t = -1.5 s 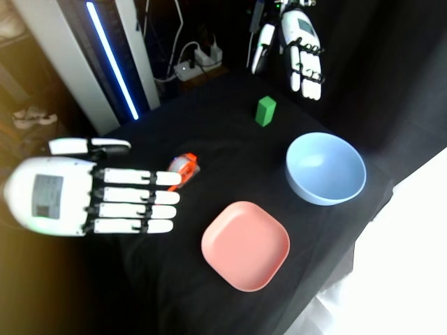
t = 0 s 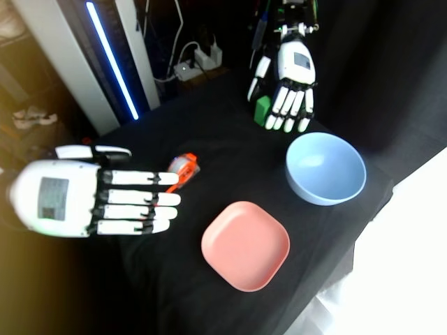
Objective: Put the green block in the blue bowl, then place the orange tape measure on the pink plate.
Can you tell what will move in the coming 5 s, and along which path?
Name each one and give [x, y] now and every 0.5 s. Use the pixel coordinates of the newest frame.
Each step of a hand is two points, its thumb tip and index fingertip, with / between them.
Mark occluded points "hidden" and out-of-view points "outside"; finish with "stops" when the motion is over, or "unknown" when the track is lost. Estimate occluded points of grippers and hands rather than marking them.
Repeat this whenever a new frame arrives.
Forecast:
green block: [263, 111] [262, 105] [275, 96] [302, 124] [314, 150] [313, 169] [313, 174] stops
left robot hand: [131, 154]/[178, 179] [132, 153]/[179, 177] [134, 155]/[179, 177] [135, 157]/[180, 179] [135, 162]/[180, 180] [135, 162]/[180, 180] [138, 155]/[188, 170] [154, 150]/[207, 149] [165, 160]/[210, 156] [170, 165]/[201, 164] [173, 170]/[206, 169]
right robot hand: [249, 99]/[268, 128] [252, 103]/[264, 122] [266, 98]/[279, 114] [290, 126]/[307, 144] [298, 146]/[318, 167] [285, 132]/[327, 160] [259, 105]/[295, 129] [246, 86]/[288, 109] [241, 81]/[286, 104] stops

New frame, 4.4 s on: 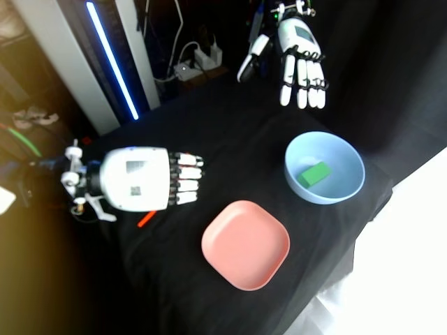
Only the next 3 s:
orange tape measure: [182, 170] [184, 172] [202, 184] [237, 220] [241, 234] stops
left robot hand: [169, 165]/[201, 163] [172, 168]/[203, 167] [186, 181]/[226, 182] [222, 209]/[268, 224] [230, 195]/[302, 232] [180, 152]/[245, 192] [118, 109]/[134, 146]
right robot hand: [239, 80]/[284, 105] [240, 82]/[285, 105] [239, 80]/[284, 106] [240, 82]/[283, 108] [241, 84]/[283, 108] [248, 79]/[295, 95] [242, 54]/[303, 58]

